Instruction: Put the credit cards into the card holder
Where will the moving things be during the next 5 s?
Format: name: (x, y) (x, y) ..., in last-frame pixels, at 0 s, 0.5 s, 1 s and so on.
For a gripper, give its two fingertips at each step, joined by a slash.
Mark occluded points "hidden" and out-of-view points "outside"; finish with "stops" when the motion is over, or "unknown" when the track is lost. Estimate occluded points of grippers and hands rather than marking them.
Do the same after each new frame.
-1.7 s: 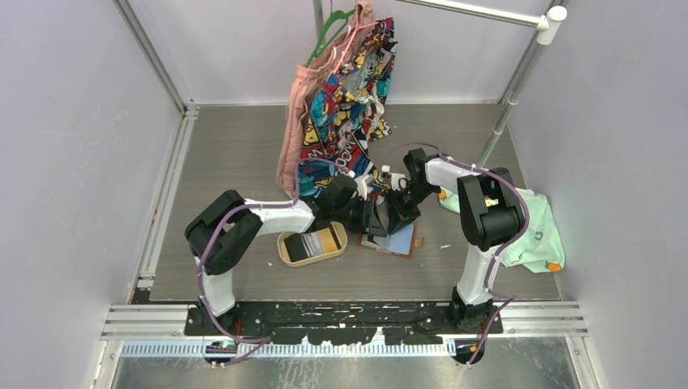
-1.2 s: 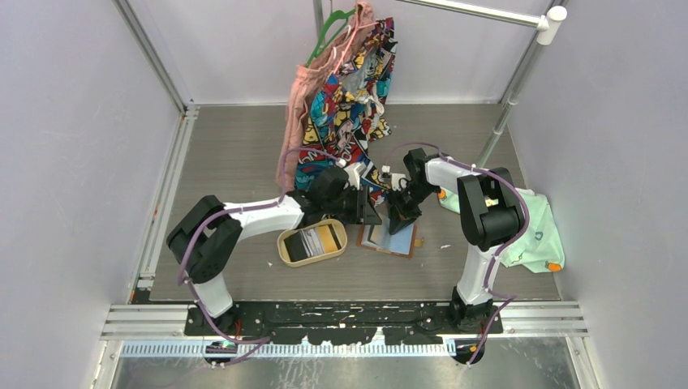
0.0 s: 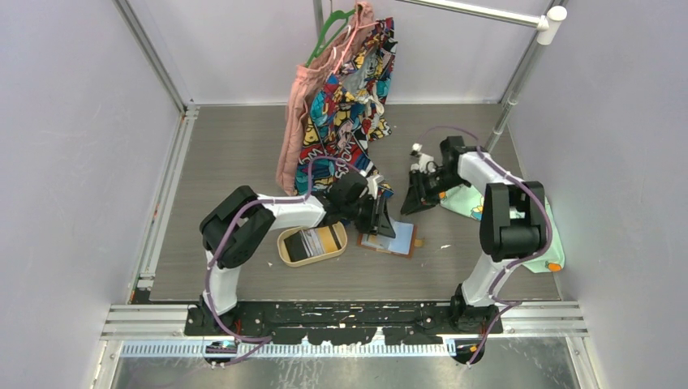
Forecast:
robot's left gripper: (386, 235)/(395, 236) (403, 247)/(412, 249) (350, 209)/(367, 223) (305, 234)/(322, 236) (277, 236)/(293, 235) (267, 248)/(284, 246) (276, 253)/(288, 252) stops
robot's right gripper: (401, 213)/(405, 213) (408, 200)/(410, 200) (387, 204)/(396, 197) (342, 220)/(350, 206) (307, 237)/(317, 231) (303, 243)/(313, 238) (297, 246)/(306, 243) (294, 245)/(299, 244) (291, 250)/(299, 250) (292, 246)/(298, 247) (294, 242)/(300, 243)

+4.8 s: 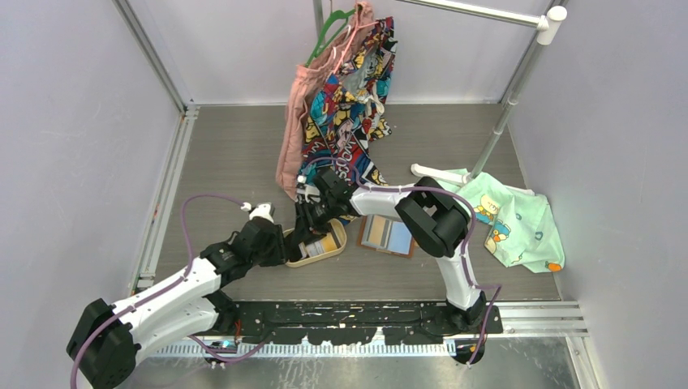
orange credit card: (324, 241) (324, 241) (321, 234) (344, 227) (355, 210) (363, 211) (367, 222) (371, 222) (393, 215) (398, 222) (401, 225)
robot's left gripper: (279, 253)/(289, 252) (280, 253)/(289, 253) (281, 249)/(293, 248) (309, 235)/(321, 241) (350, 212)/(355, 221) (364, 220)/(365, 220) (365, 230)/(365, 230) (365, 228)/(366, 232) (353, 221)/(362, 227) (364, 222)/(377, 229) (359, 225)/(374, 232)
robot's right gripper: (293, 245)/(299, 246) (304, 242)/(305, 242) (318, 233)/(318, 233) (349, 224)/(349, 224) (361, 206)/(361, 206) (365, 208)/(365, 204) (371, 215)/(371, 212) (373, 217)/(373, 217) (400, 212)/(400, 212) (405, 219)/(405, 219) (408, 220)/(408, 220)

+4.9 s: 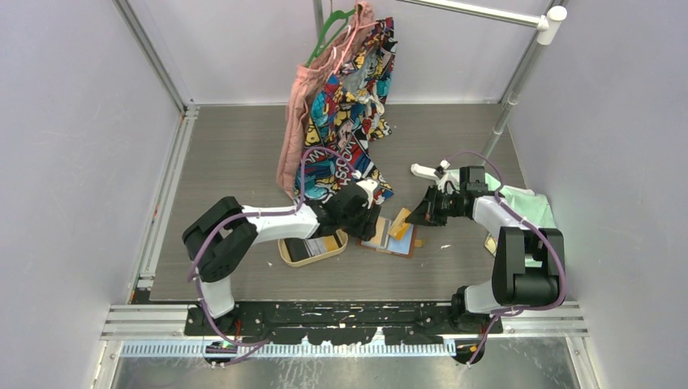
orange credit card: (401, 225) (400, 228) (398, 230) (394, 234) (390, 238) (388, 239) (384, 237) (382, 234) (380, 233) hidden hidden
robot's left gripper: (360, 226)/(375, 233) (359, 225)/(373, 232) (360, 226)/(373, 232) (358, 222)/(371, 227) (361, 223)/(373, 228) (361, 223)/(373, 228) (362, 223)/(374, 228) (361, 222)/(375, 228) (364, 220)/(387, 236) stops
robot's right gripper: (407, 220)/(407, 220) (409, 221)/(409, 221) (405, 227)/(405, 227) (401, 229)/(401, 229) (396, 235)/(396, 235) (395, 236)/(395, 236) (391, 234)/(391, 234) (388, 231)/(388, 231) stops

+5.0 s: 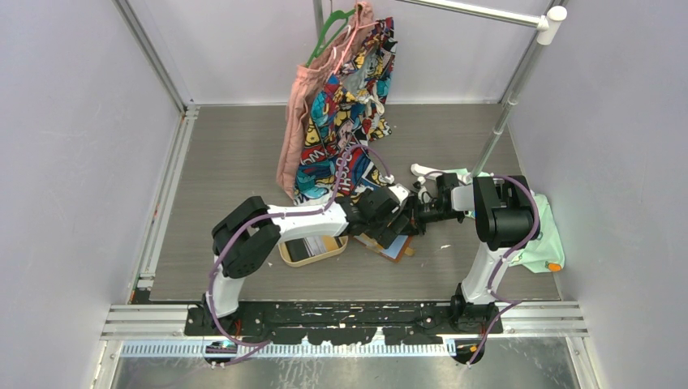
robot's left gripper: (366, 219)/(390, 238) (366, 219)/(388, 238) (365, 220)/(385, 235) (364, 223)/(381, 235) (350, 209)/(375, 225) (352, 219)/(361, 224) (353, 220)/(363, 224) (354, 221)/(363, 225) (359, 225)/(365, 227) (364, 226)/(369, 227) (360, 215)/(370, 218)
robot's right gripper: (387, 230)/(388, 232) (386, 230)/(388, 232) (386, 228)/(389, 232) (390, 224)/(393, 226) (392, 234)/(392, 234) (387, 236)/(387, 236) (384, 233)/(384, 233) (388, 227)/(388, 227) (392, 233)/(393, 233) (391, 222)/(391, 222) (401, 220)/(404, 220)

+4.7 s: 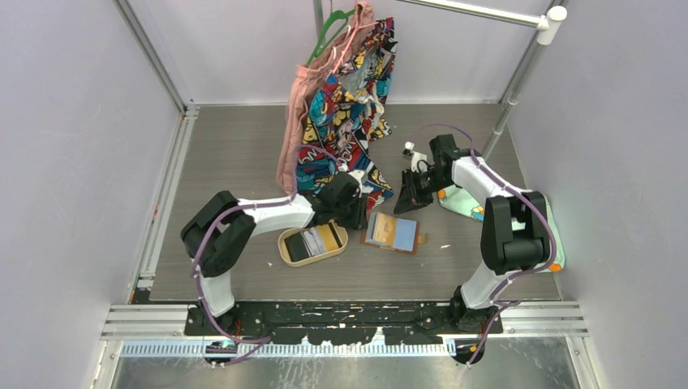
robot's left gripper: (359, 223)/(366, 224) (363, 220)/(374, 224) (363, 228)/(373, 231) (364, 229)/(374, 233) (364, 229)/(375, 233) (361, 220)/(374, 225) (344, 206)/(364, 209) (358, 218)/(374, 218) (359, 217)/(377, 217) (359, 221)/(377, 220) (363, 223)/(380, 221)
robot's right gripper: (395, 212)/(397, 212) (401, 225)/(404, 225) (402, 229)/(404, 229) (394, 230)/(395, 230) (389, 227)/(390, 228) (396, 215)/(397, 215) (389, 221)/(391, 221) (389, 228)/(391, 228) (391, 228)/(393, 228) (391, 221)/(394, 222) (395, 229)/(397, 229)

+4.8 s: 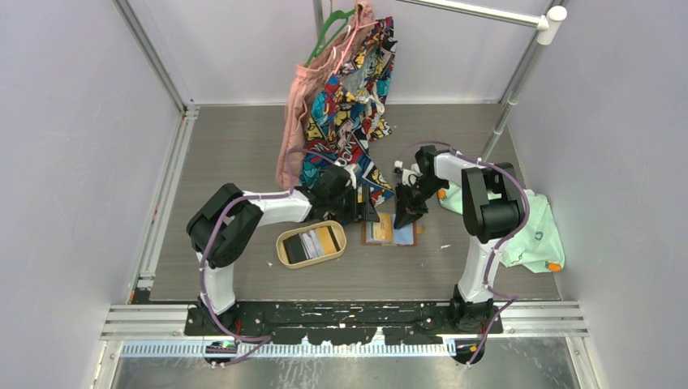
brown leather card holder: (389, 229) (393, 232) (399, 234) (403, 233) (408, 232) (410, 230) (412, 230) (413, 231) stops
robot's left gripper: (361, 222)/(379, 220) (367, 226)/(379, 224) (372, 228)/(383, 225) (381, 223)/(387, 220) (393, 225)/(400, 223) (401, 223)/(410, 221) (404, 227)/(411, 225) (404, 226)/(411, 225) (389, 213)/(399, 217) (399, 210)/(405, 215) (399, 222)/(400, 223)
robot's right gripper: (395, 227)/(397, 228) (396, 231)/(398, 231) (399, 233)/(400, 233) (399, 233)/(400, 233) (401, 230)/(402, 230) (414, 215)/(417, 215) (427, 200)/(430, 198) (417, 236)/(417, 236) stops

